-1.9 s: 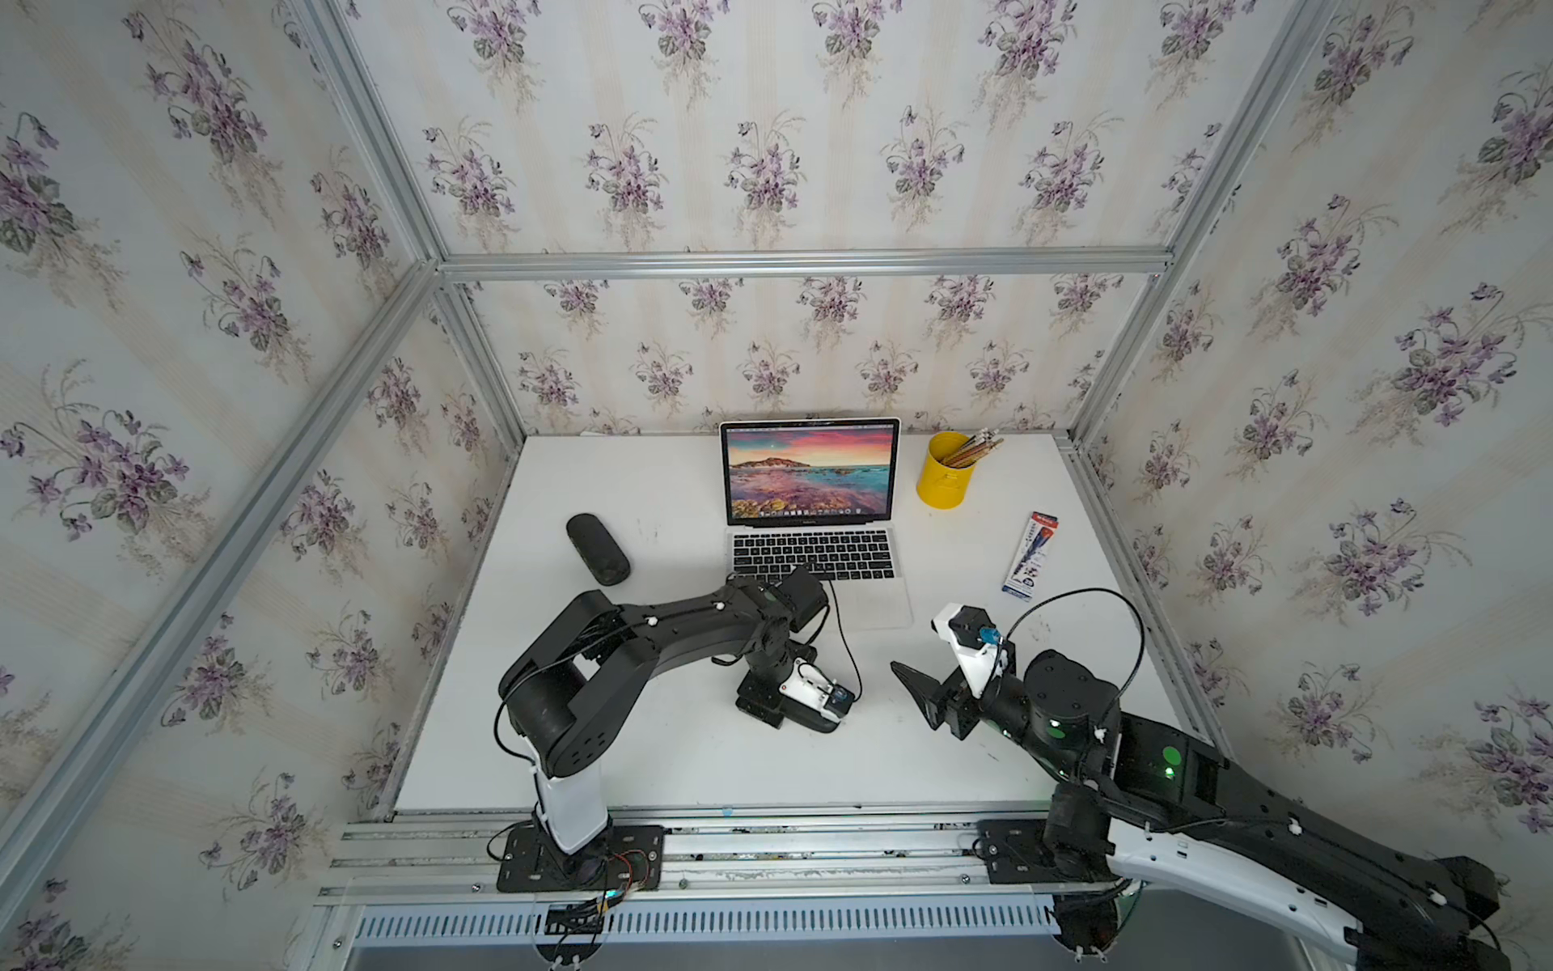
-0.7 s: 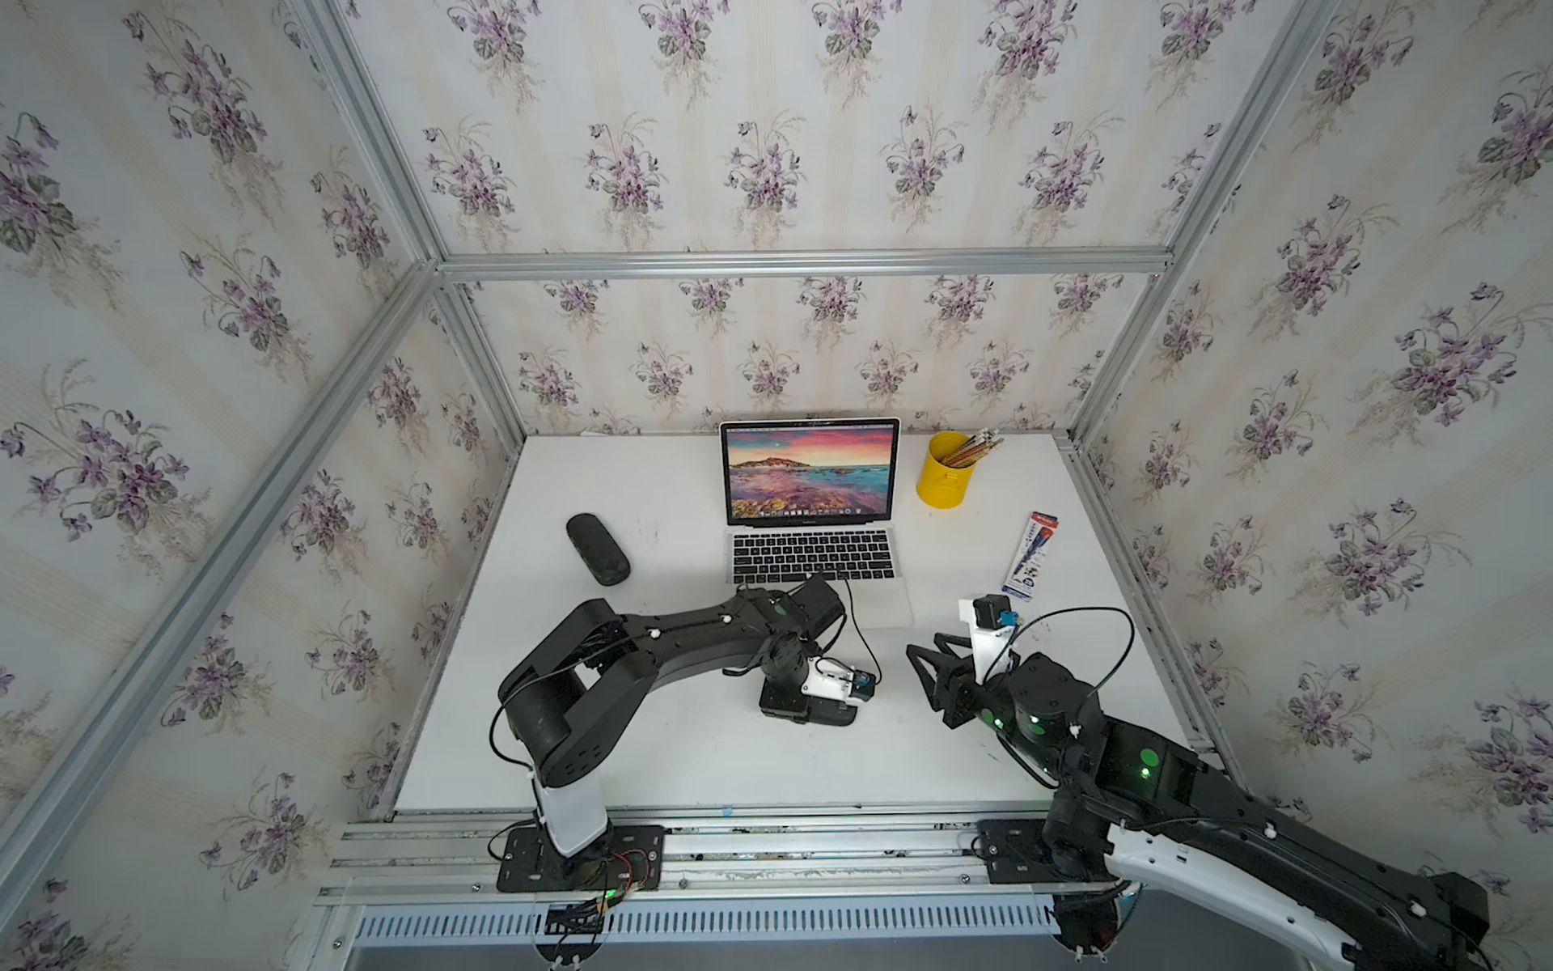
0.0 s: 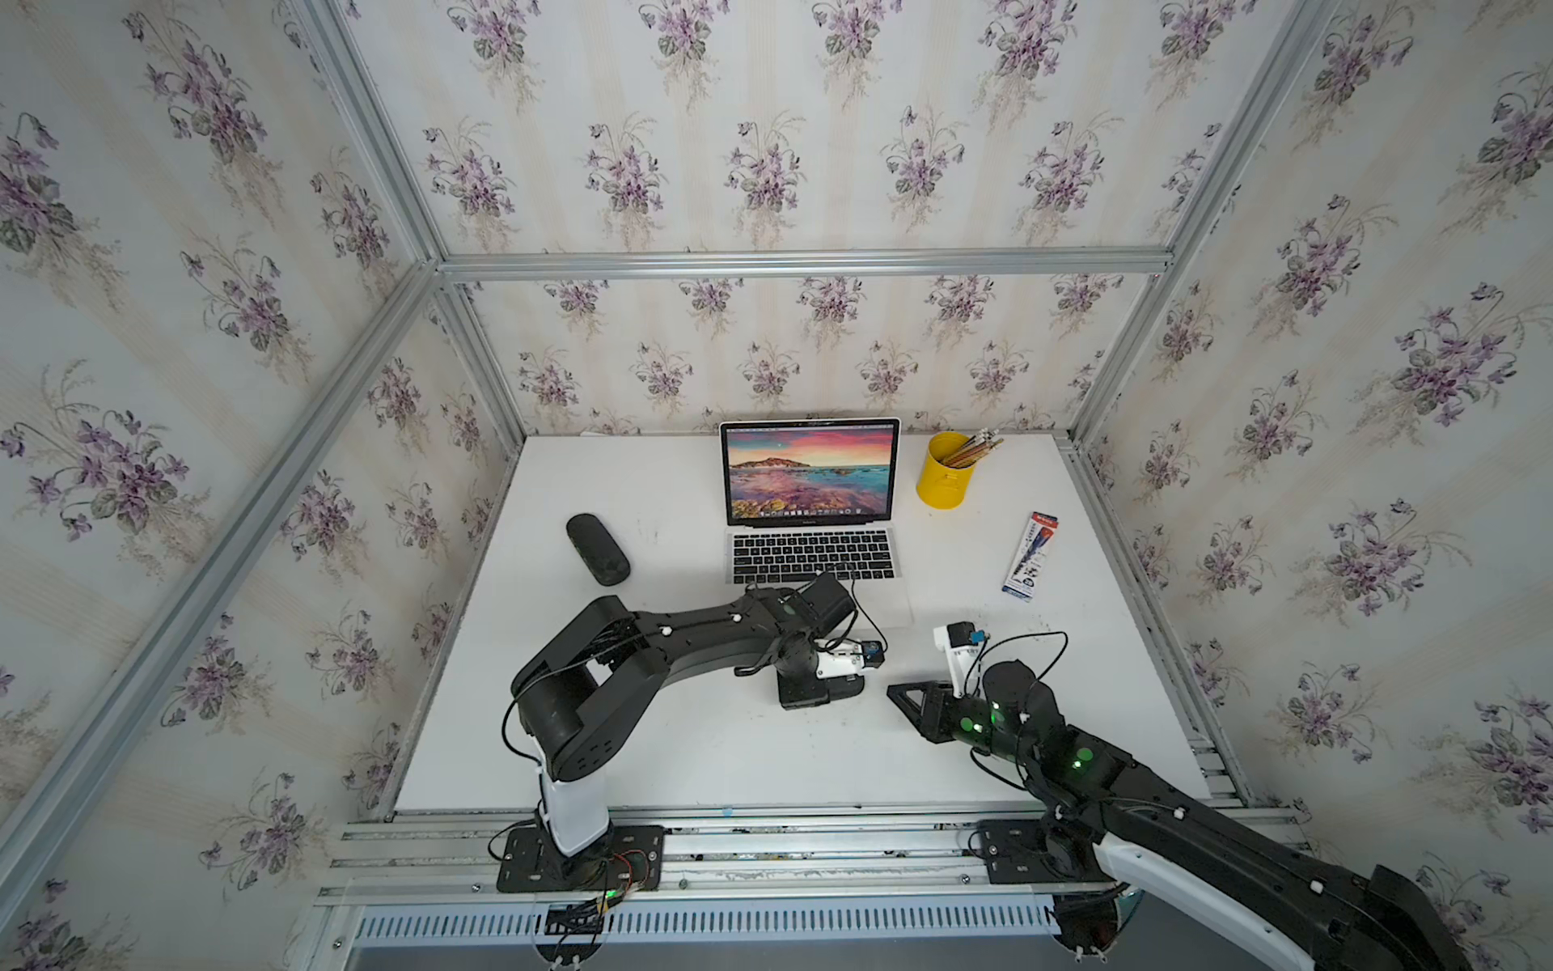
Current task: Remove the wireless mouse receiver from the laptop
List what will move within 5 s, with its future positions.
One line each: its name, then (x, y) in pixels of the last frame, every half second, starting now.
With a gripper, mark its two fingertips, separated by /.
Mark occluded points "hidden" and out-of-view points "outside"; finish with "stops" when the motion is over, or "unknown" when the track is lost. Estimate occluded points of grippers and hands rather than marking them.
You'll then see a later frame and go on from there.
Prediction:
black wireless mouse: (832, 687) (842, 683) (846, 684) (848, 685) (849, 685) (849, 685) (849, 685) (847, 679) (844, 673) (843, 661) (846, 628)
robot's left gripper: (812, 668)/(816, 704) (821, 666)/(827, 702) (824, 667)/(830, 703) (827, 669)/(832, 705) (828, 670)/(833, 706) (829, 670)/(834, 705) (830, 669)/(836, 705) (830, 669)/(836, 705) (826, 669)/(834, 704) (821, 652)/(837, 684) (823, 621)/(840, 652)
robot's right gripper: (888, 691)/(896, 690) (875, 680)/(882, 679) (877, 672)/(884, 672) (872, 669)/(877, 668) (869, 671)/(873, 671) (870, 672)/(875, 671) (875, 672)/(880, 672) (874, 672)/(882, 671) (907, 630)/(925, 626) (931, 587)/(966, 556) (894, 644)/(904, 604)

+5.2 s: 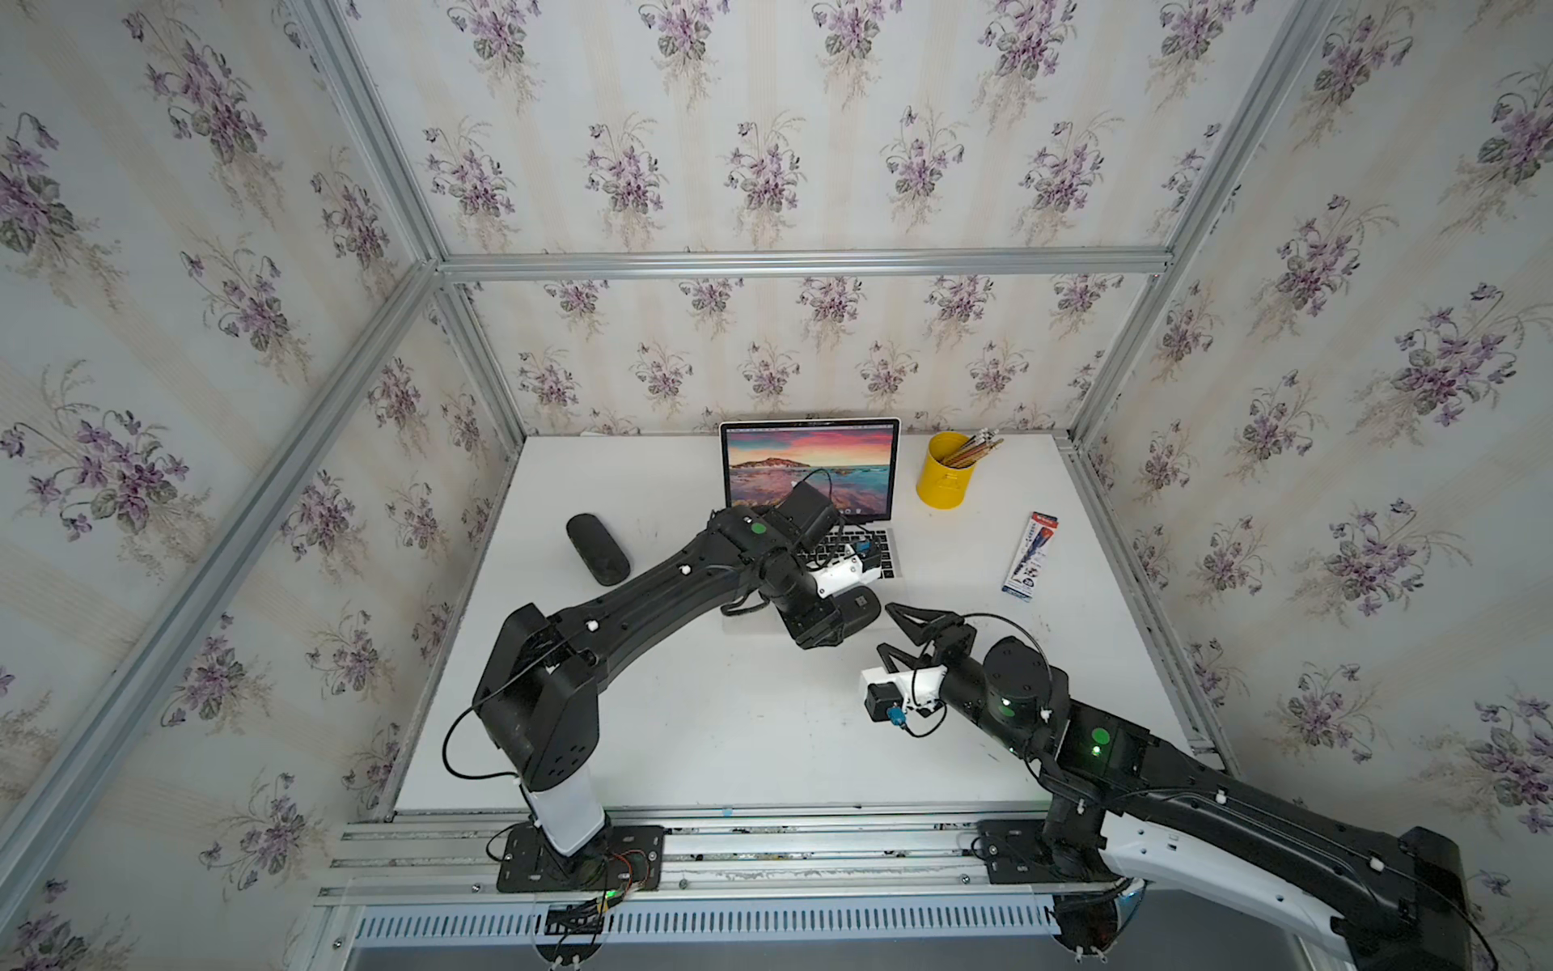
black wireless mouse: (847, 614) (844, 600) (844, 597) (854, 602) (854, 608) (854, 613) (857, 616) (865, 615) (874, 614) (934, 588) (948, 592)
robot's left gripper: (822, 610)/(839, 640) (820, 592)/(837, 623) (818, 590)/(836, 622) (828, 599)/(844, 632) (833, 606)/(848, 640) (833, 609)/(848, 642) (834, 602)/(854, 648) (830, 566)/(855, 627) (751, 525)/(794, 576) (653, 519)/(720, 541) (636, 561)/(704, 576)
robot's right gripper: (880, 645)/(889, 606) (872, 636)/(876, 600) (871, 625)/(875, 591) (864, 624)/(868, 591) (864, 623)/(867, 593) (867, 614)/(869, 603) (866, 609)/(868, 597) (848, 617)/(853, 603) (882, 633)/(891, 620) (948, 596)/(959, 596) (940, 606)/(948, 609)

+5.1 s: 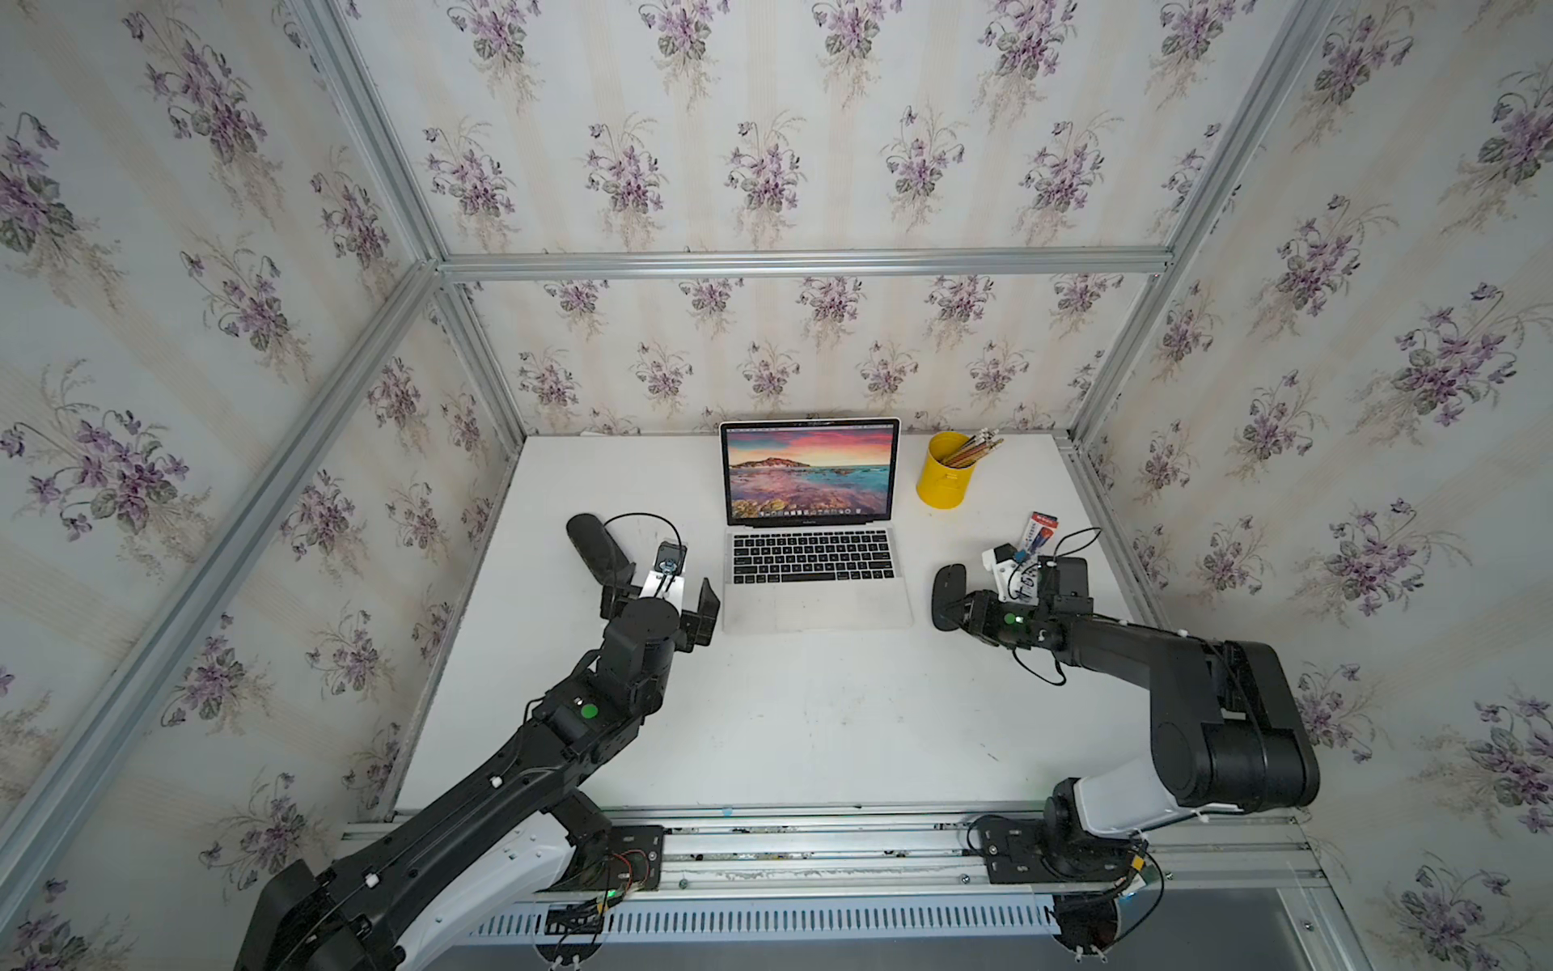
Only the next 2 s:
robot's left gripper: (637, 566)/(704, 580) (643, 566)/(709, 583) (647, 569)/(713, 587) (638, 573)/(702, 588) (589, 570)/(650, 573)
robot's right gripper: (941, 610)/(949, 614) (938, 619)/(945, 624) (932, 607)/(958, 625) (978, 572)/(1031, 586) (997, 576)/(1055, 585)

